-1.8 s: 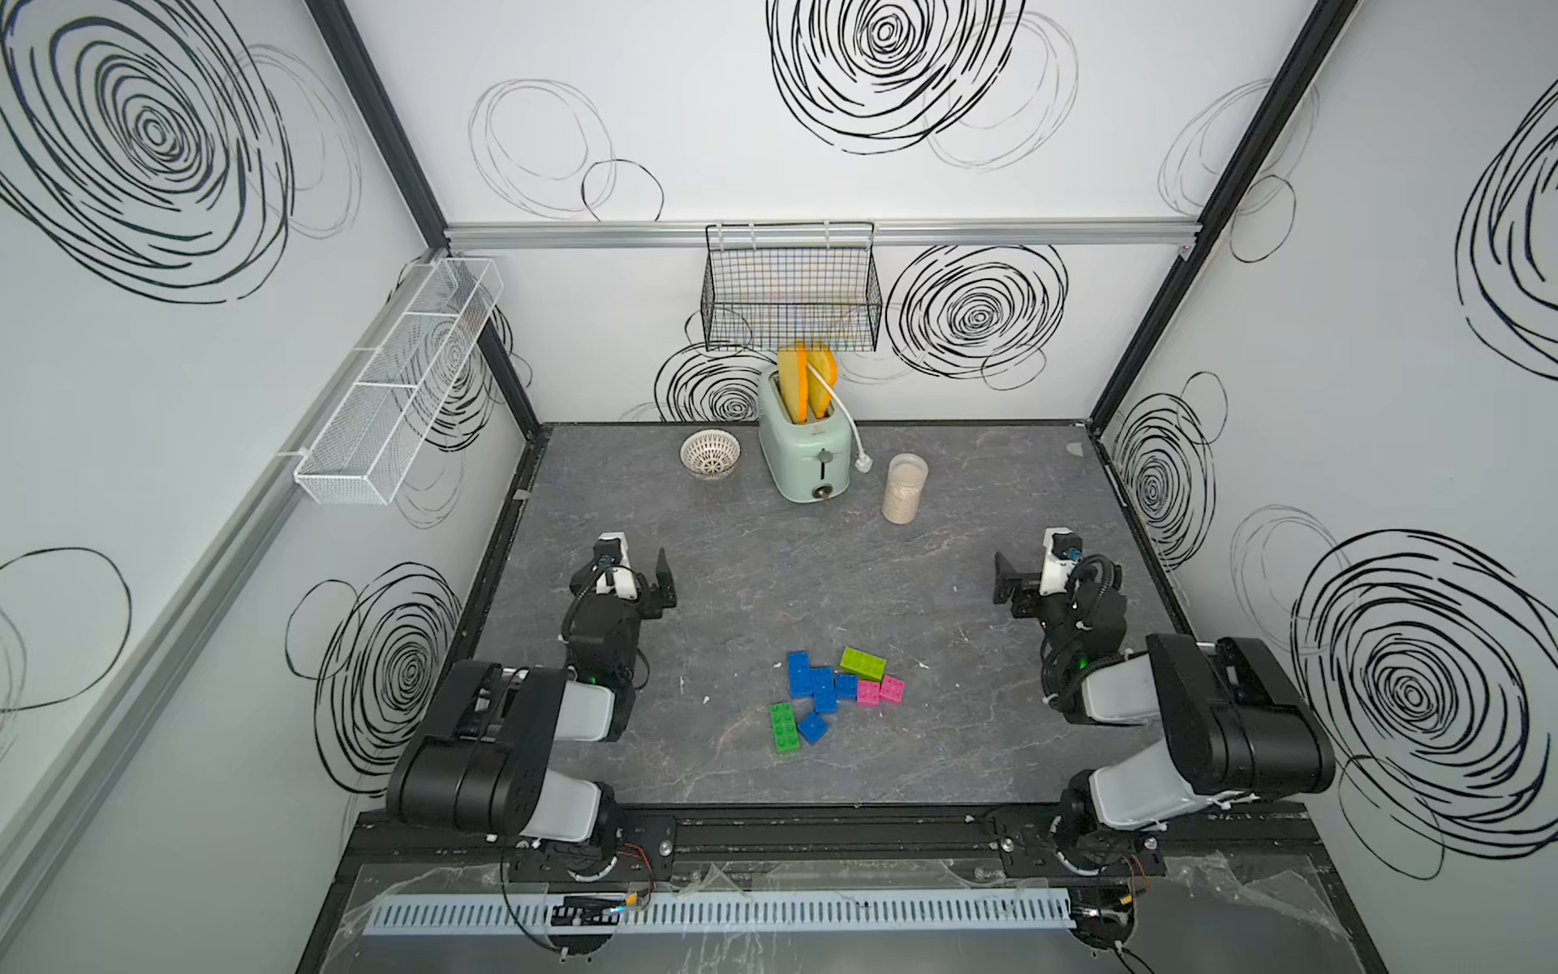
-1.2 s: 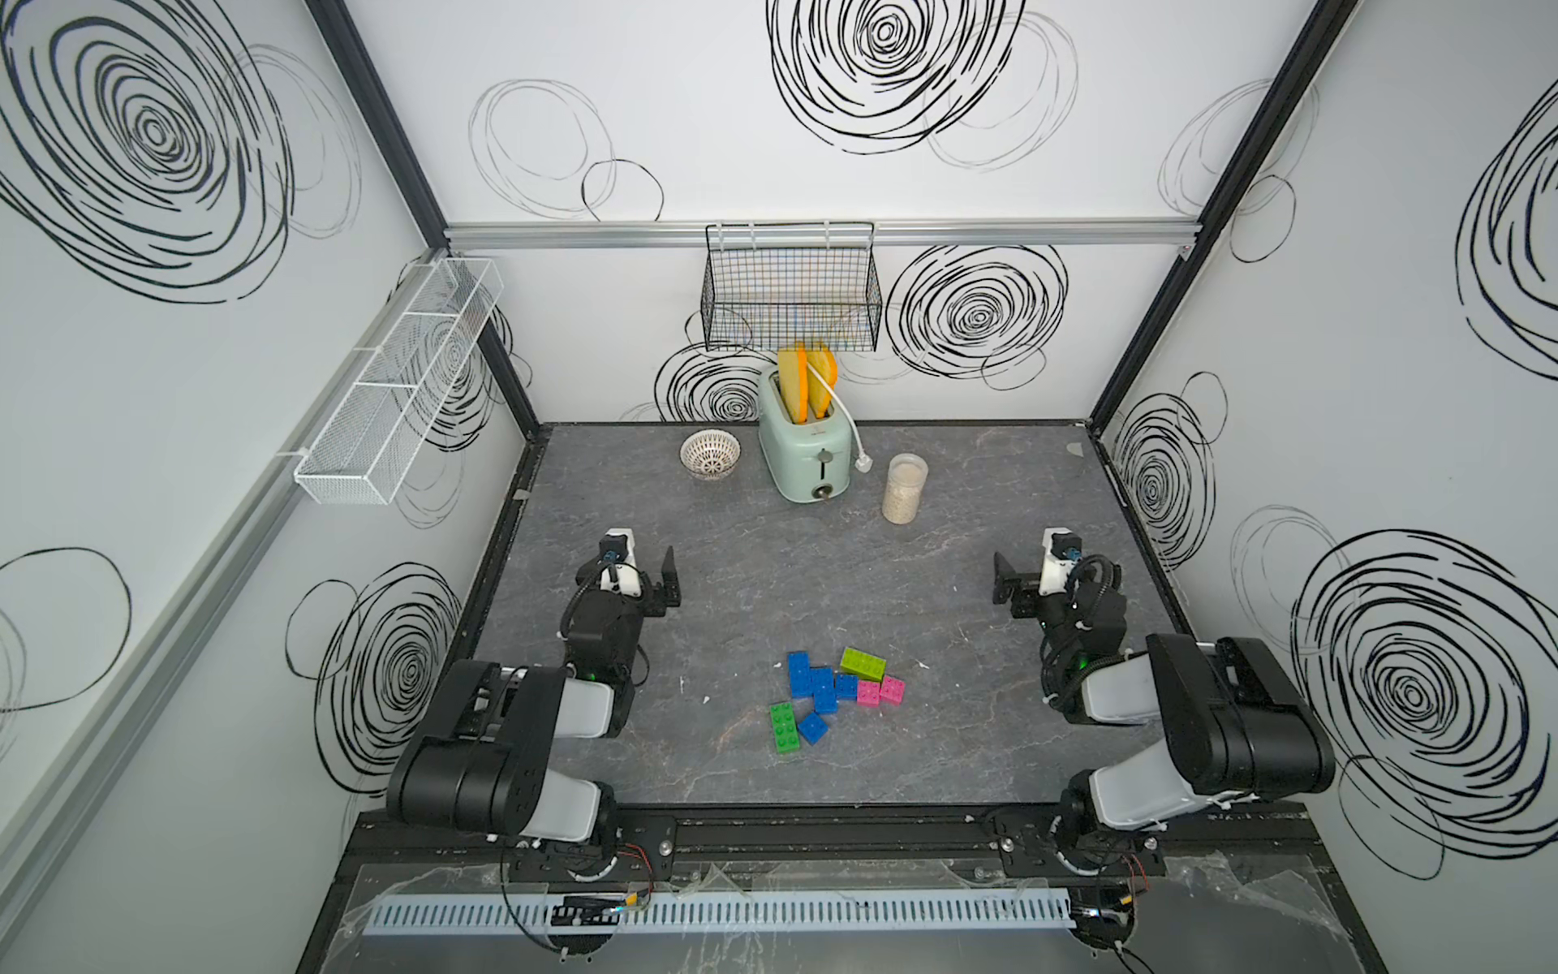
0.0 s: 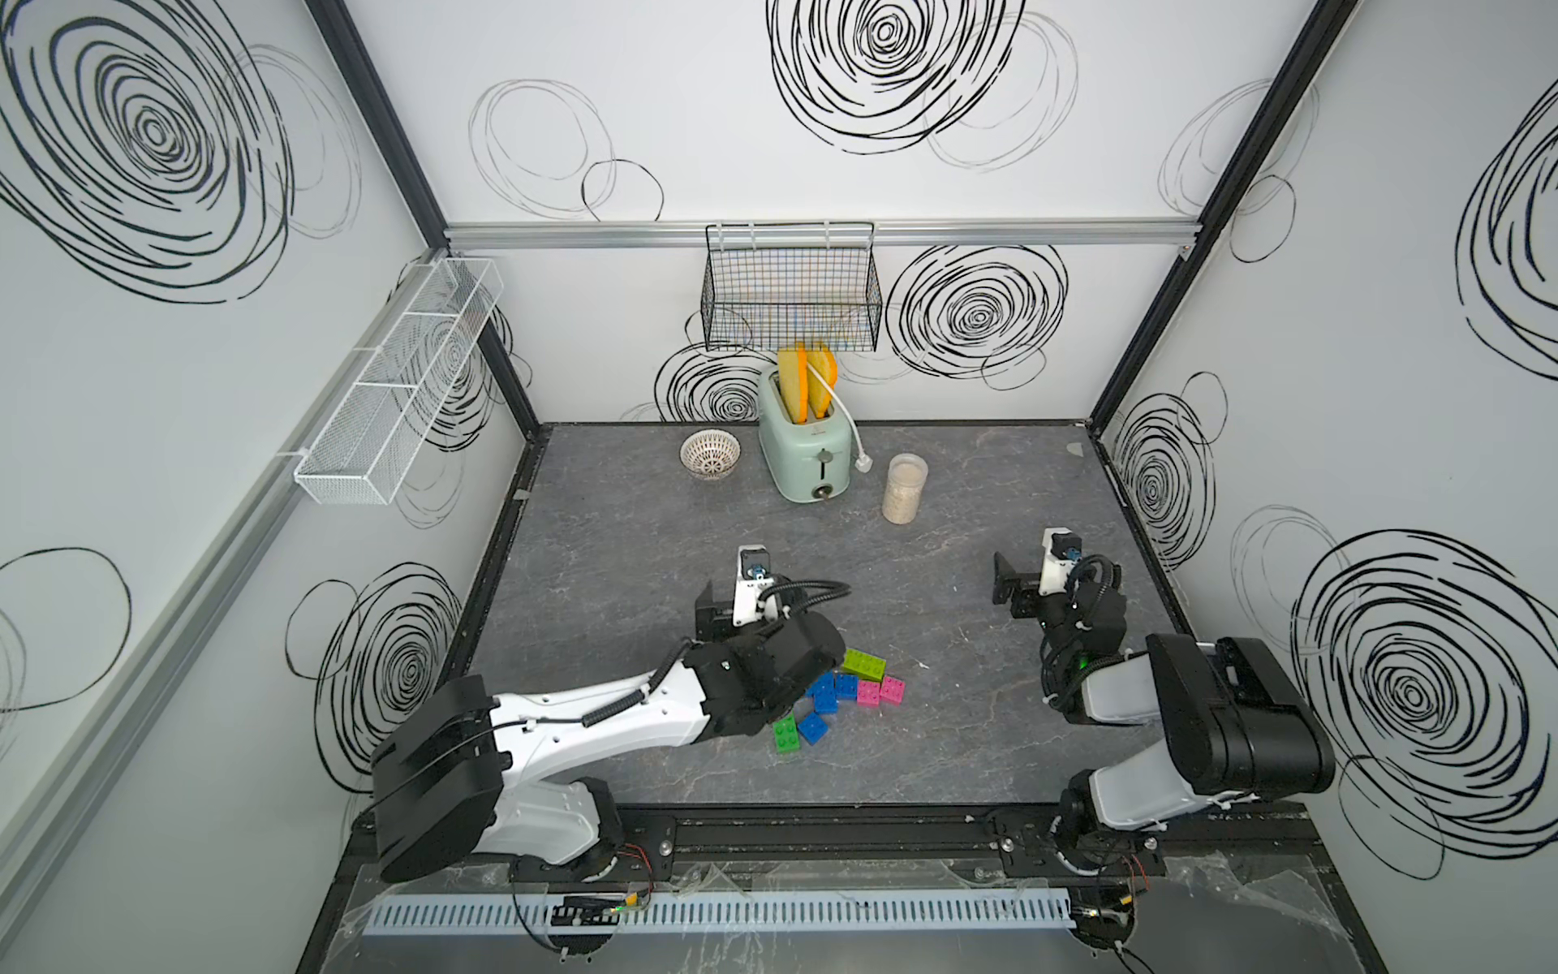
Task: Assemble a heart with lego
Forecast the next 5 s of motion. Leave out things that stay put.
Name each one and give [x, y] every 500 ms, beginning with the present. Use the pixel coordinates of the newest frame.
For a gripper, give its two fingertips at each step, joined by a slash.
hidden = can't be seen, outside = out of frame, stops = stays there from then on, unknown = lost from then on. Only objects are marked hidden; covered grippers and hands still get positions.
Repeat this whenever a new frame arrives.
left gripper: [708, 582]/[784, 580] [710, 614]/[789, 613] [701, 631]/[784, 628] [694, 620]/[761, 619] [688, 610]/[741, 610] stops
right gripper: [998, 553]/[1066, 553] [936, 558]/[999, 554] [862, 594]/[915, 584] [863, 644]/[903, 634] [865, 685]/[894, 676] [878, 689]/[902, 679] [887, 697]/[903, 679] [887, 702]/[900, 682] [888, 703]/[899, 684] [872, 675]/[883, 659] [825, 609]/[840, 597]

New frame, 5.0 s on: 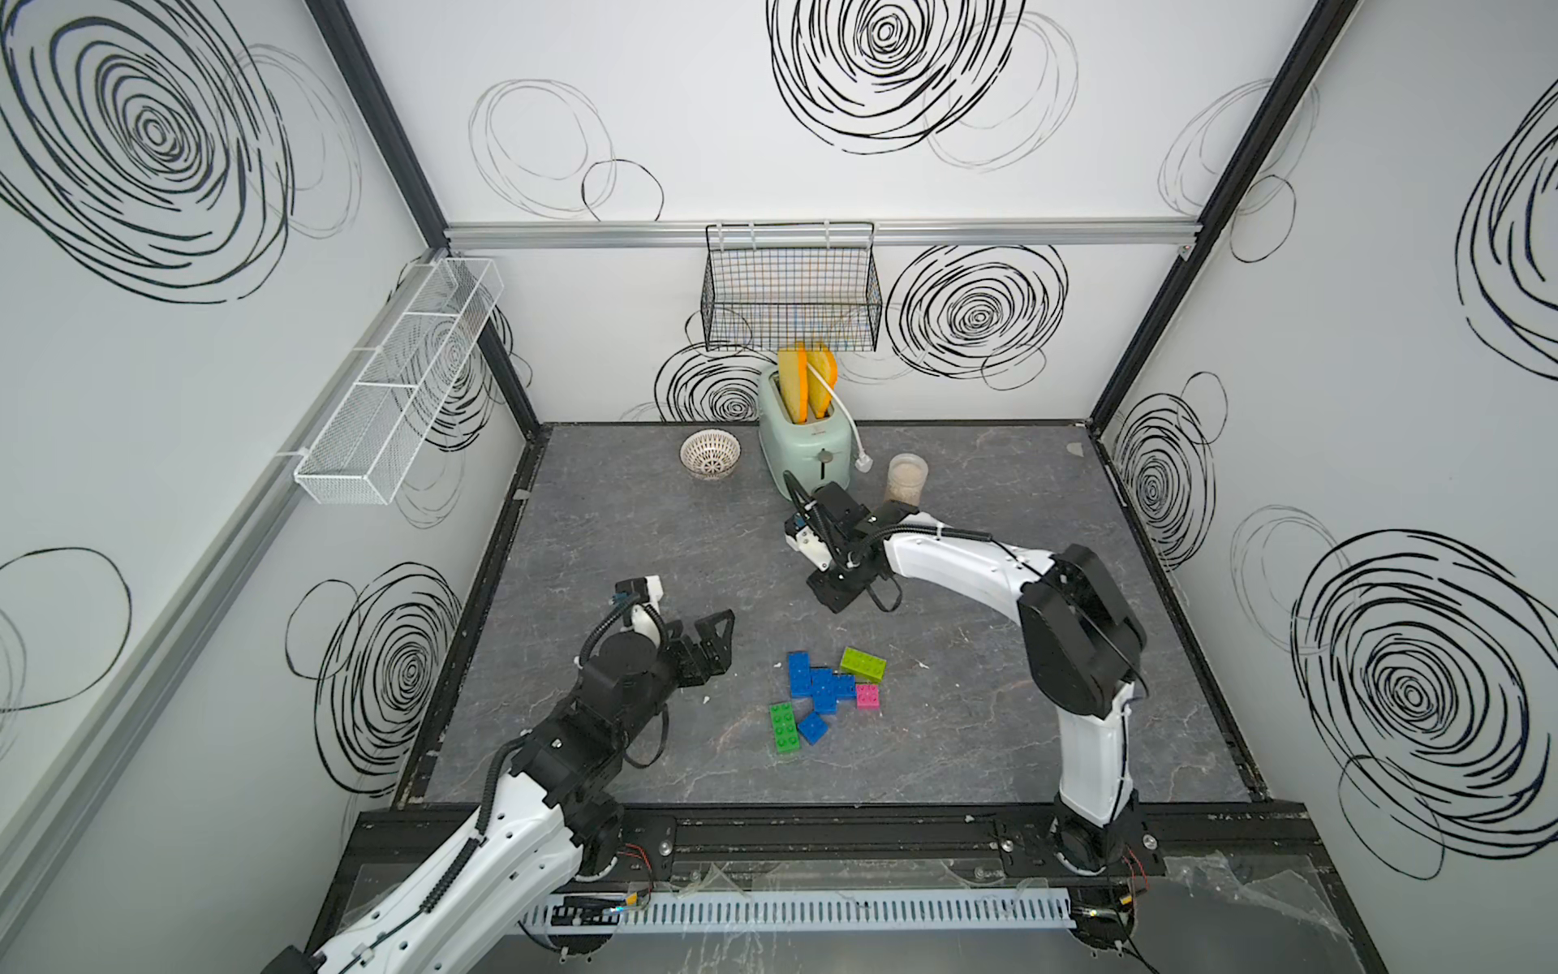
lime green brick: [862, 662] [862, 662] [862, 662] [862, 662] [862, 662] [862, 660] [862, 656] [856, 639] [835, 597] [829, 598] [821, 600]
left gripper: [694, 614]/[733, 611] [692, 614]/[729, 611] [693, 612]/[729, 610] [694, 611]/[732, 609] [694, 611]/[732, 609] [694, 611]/[730, 609] [694, 611]/[730, 609] [700, 611]/[735, 609] [728, 601]/[755, 604] [751, 589]/[774, 596] [769, 582]/[792, 592]
right gripper: [825, 609]/[840, 597] [813, 616]/[833, 610] [833, 632]/[859, 634] [854, 655]/[882, 658] [858, 671]/[881, 665] [859, 674]/[879, 660] [859, 671]/[879, 656] [854, 654]/[873, 640] [835, 611]/[852, 599] [829, 611]/[846, 599] [822, 611]/[839, 599]

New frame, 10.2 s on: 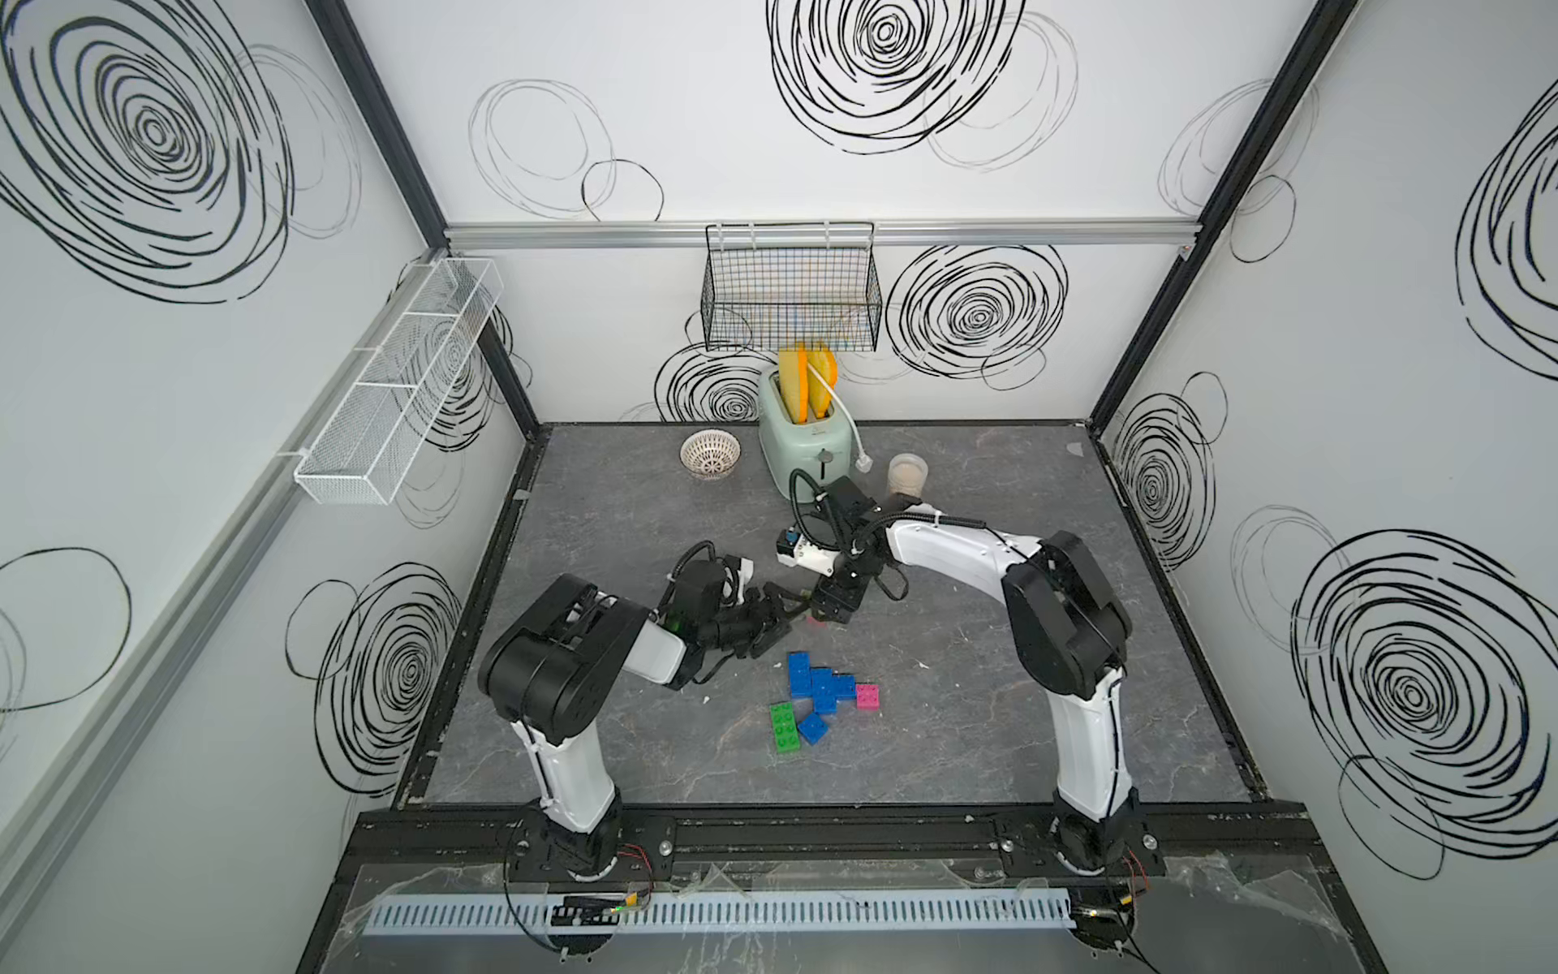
left gripper: [789, 589]/[808, 601] [789, 589]/[808, 601] [789, 589]/[808, 601] [789, 589]/[808, 601] [789, 587]/[808, 599] [786, 587]/[806, 599] [786, 587]/[806, 599] [786, 587]/[806, 599] [784, 587]/[806, 599] [782, 587]/[804, 597] [754, 581]/[776, 590]
right gripper: [818, 616]/[840, 611] [815, 604]/[837, 601] [815, 606]/[837, 603] [816, 611]/[837, 606] [818, 611]/[837, 606] [818, 611]/[837, 607] [817, 614]/[837, 609] [814, 613]/[834, 609] [811, 611]/[833, 611] [821, 639]/[845, 643] [810, 696]/[837, 700]

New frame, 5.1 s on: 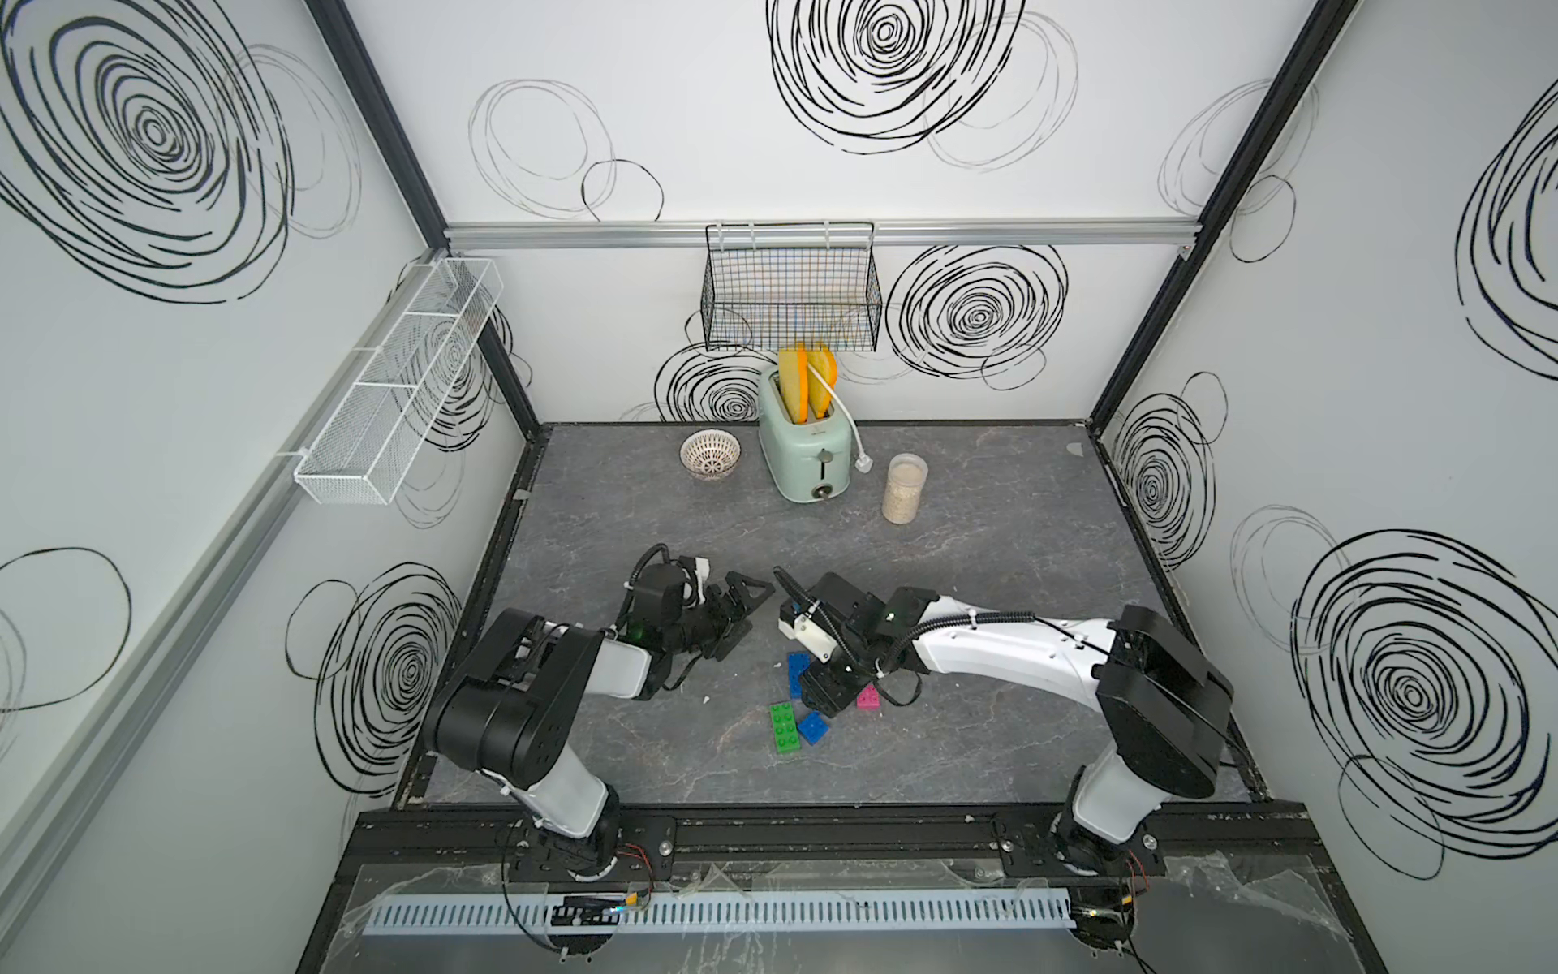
long blue brick: hidden hidden hidden hidden hidden hidden hidden hidden hidden [828, 629] [818, 582]
right gripper: [808, 704]/[835, 709] [808, 702]/[835, 706] [812, 700]/[840, 702] [815, 699]/[843, 699] [817, 699]/[844, 694] [820, 699]/[845, 690] [824, 705]/[849, 695] [825, 702]/[850, 693] [828, 687]/[852, 677] [832, 653]/[853, 643] [825, 603]/[844, 594]

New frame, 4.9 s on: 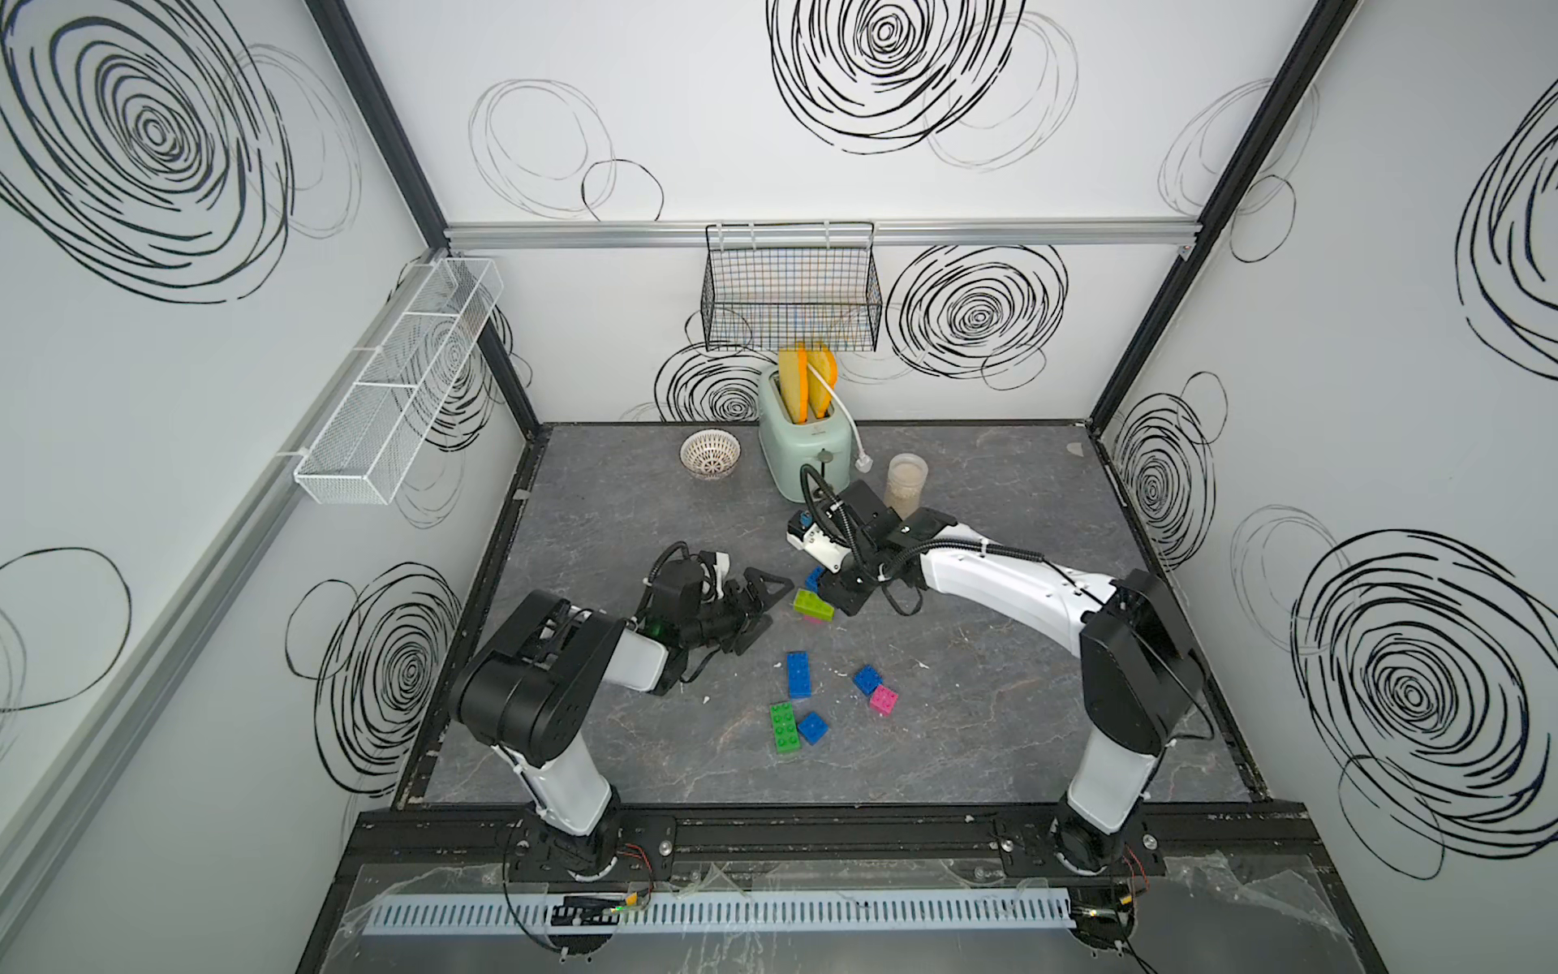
left gripper: [769, 575]/[794, 584] [764, 567]/[789, 577] [769, 570]/[794, 580] [781, 577]/[801, 592] [789, 584]/[803, 601] [790, 585]/[803, 602] stops

